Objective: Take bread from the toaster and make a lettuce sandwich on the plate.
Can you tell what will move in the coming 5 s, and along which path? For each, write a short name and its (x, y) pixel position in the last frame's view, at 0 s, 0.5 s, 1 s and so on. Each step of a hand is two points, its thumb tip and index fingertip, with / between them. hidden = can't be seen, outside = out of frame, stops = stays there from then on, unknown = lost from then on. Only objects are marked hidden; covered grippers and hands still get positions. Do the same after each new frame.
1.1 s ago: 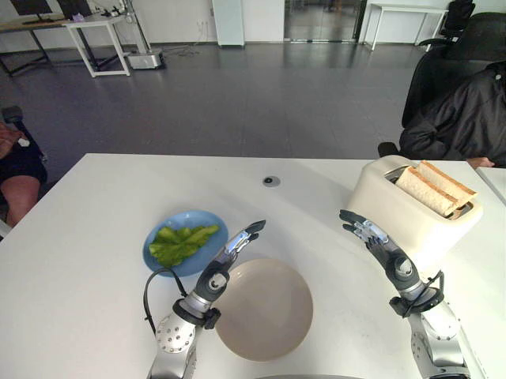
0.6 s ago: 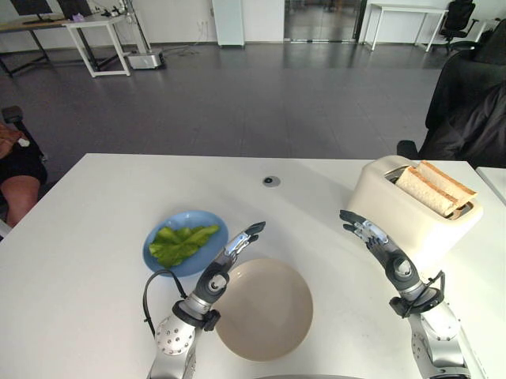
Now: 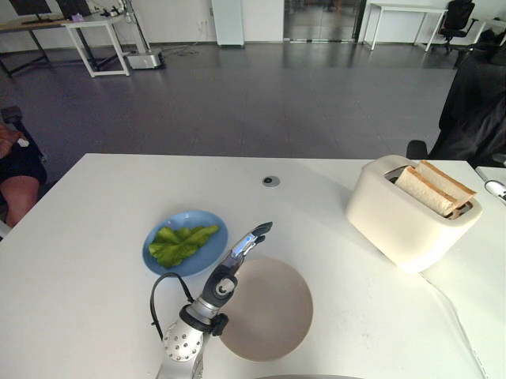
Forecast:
white bread slice: (441, 191) (453, 164) (464, 137) (383, 194) (286, 283) (264, 298) (262, 304) stops
green lettuce leaf: (180, 243) (180, 243) (180, 243) (180, 243) (180, 243) (180, 243) (181, 248) (183, 247) (196, 251) (255, 294) (268, 302)
beige plate: (263, 310) (263, 310) (263, 310) (263, 310) (261, 314) (258, 321) stops
left robot hand: (230, 286)/(271, 224) (212, 275)/(249, 215) (194, 264)/(227, 206) (170, 238)/(173, 194) (181, 245)/(165, 211) (179, 257)/(166, 229) (168, 261)/(165, 241) (167, 252)/(167, 235) (179, 248)/(180, 231) (235, 288)/(240, 267) (255, 309)/(255, 261)
right robot hand: (486, 185)/(494, 157) (494, 161)/(500, 138) (503, 137)/(504, 118) (405, 184)/(410, 155) (294, 266)/(281, 245) (277, 263)/(257, 246) (287, 249)/(257, 230) (293, 245)/(261, 224) (297, 241)/(266, 219) (305, 231)/(277, 209) (306, 231)/(279, 208)

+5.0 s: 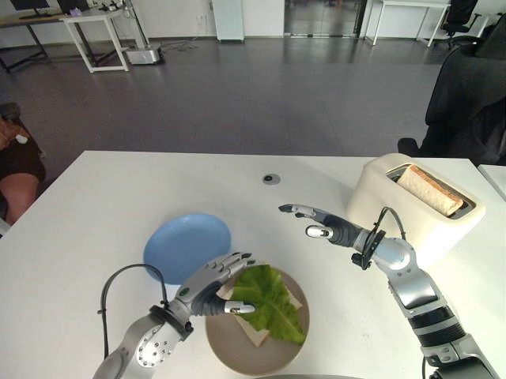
white bread slice: (262, 304) (262, 304) (262, 304) (262, 304) (262, 304) (262, 305) (262, 311) (262, 311) (265, 305) (267, 299) (269, 294)
white bread slice: (425, 197) (425, 197) (427, 195) (368, 231) (310, 267) (262, 296) (259, 301) (258, 302) (262, 294) (265, 286) (267, 280)
green lettuce leaf: (268, 302) (268, 302) (268, 302) (268, 303) (268, 304) (268, 306) (270, 312) (270, 313) (272, 305) (275, 298) (277, 292)
beige plate: (258, 321) (258, 321) (258, 321) (258, 321) (258, 321) (258, 321) (259, 321) (260, 319) (263, 310) (267, 301) (270, 294)
left robot hand: (255, 309)/(255, 261) (256, 298)/(261, 244) (249, 291)/(259, 235) (247, 314)/(259, 245) (245, 336)/(259, 255) (244, 359)/(261, 272) (251, 377)/(272, 307) (250, 375)/(269, 319) (246, 366)/(260, 327) (242, 356)/(252, 334) (240, 348)/(245, 340)
right robot hand: (306, 231)/(279, 208) (391, 189)/(392, 132) (433, 204)/(445, 184) (374, 228)/(377, 209) (315, 252)/(309, 234) (267, 272)/(254, 256) (264, 277)/(251, 261) (260, 276)/(248, 262) (277, 300)/(268, 288) (294, 324)/(287, 315) (308, 343)/(303, 336)

